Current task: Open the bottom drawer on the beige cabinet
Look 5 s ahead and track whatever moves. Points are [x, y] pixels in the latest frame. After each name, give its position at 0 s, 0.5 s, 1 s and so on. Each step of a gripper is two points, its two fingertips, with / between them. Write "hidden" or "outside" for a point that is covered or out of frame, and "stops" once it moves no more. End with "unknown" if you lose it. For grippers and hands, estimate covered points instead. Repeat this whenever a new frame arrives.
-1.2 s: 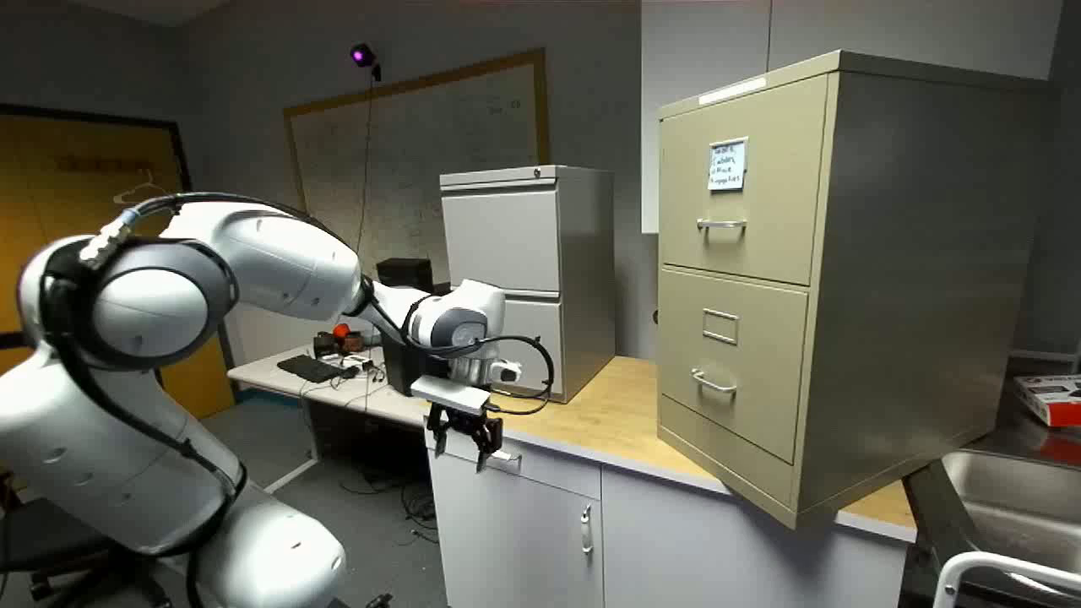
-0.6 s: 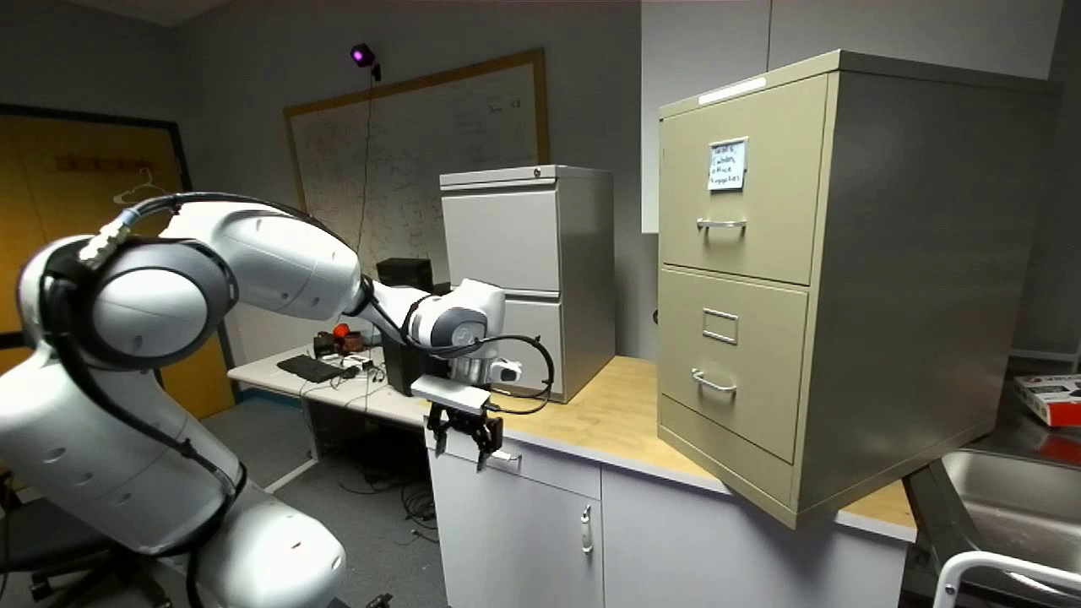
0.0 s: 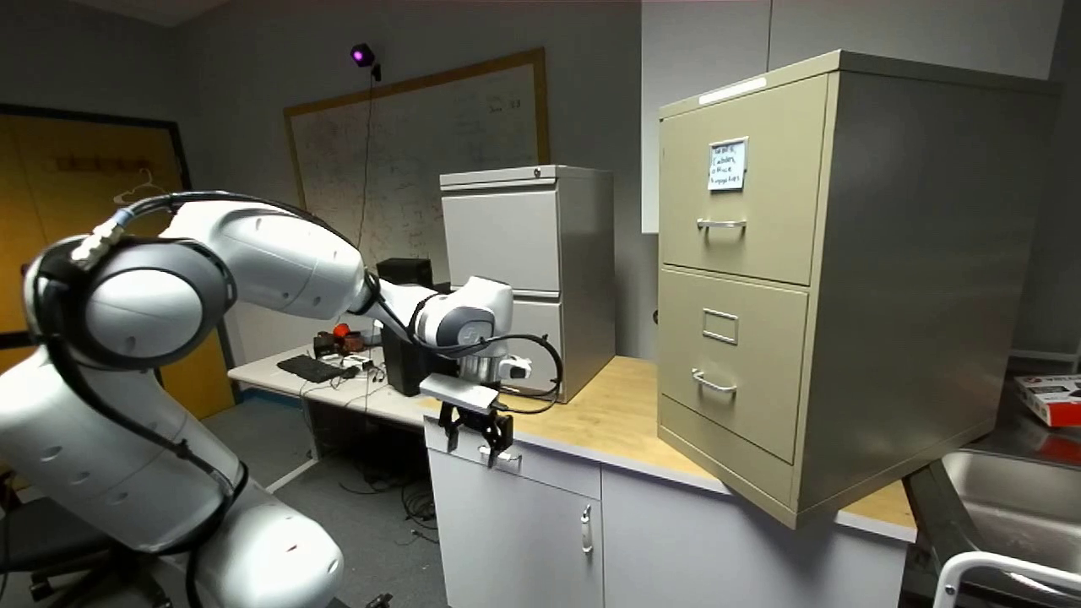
gripper: [490, 465]/[453, 450] [541, 434]/[507, 416] [595, 397]/[562, 371] [640, 373]/[610, 341] [678, 380]/[655, 342] [700, 401]/[685, 358] [706, 414]/[707, 370] [707, 426]/[715, 384] [703, 408]/[707, 380] [723, 398]/[724, 390] [722, 396]/[722, 389]

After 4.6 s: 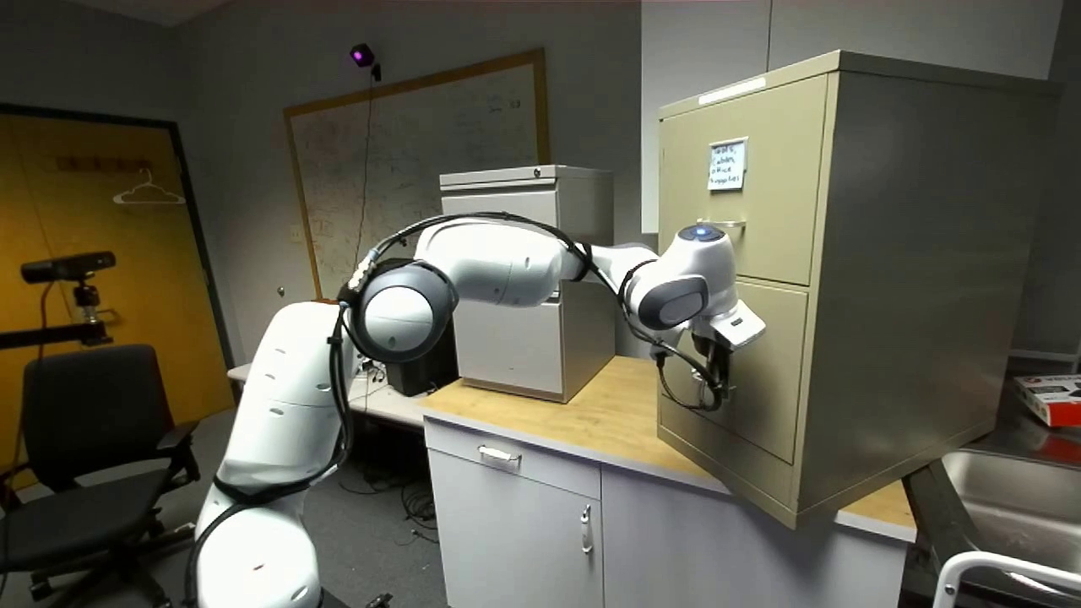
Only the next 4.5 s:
beige cabinet drawer: [730, 361] [730, 361] [730, 361] [730, 361] [726, 364] [715, 369] [701, 377] [684, 383] [671, 390] [663, 394]
gripper: [723, 397]/[724, 390] [722, 395]/[722, 389] [725, 395]/[723, 389] [725, 394]/[722, 387] [719, 396]/[716, 388] [699, 402]/[696, 394] [670, 412]/[667, 403] [638, 422]/[636, 413] [610, 429]/[609, 420] [590, 434]/[590, 425]

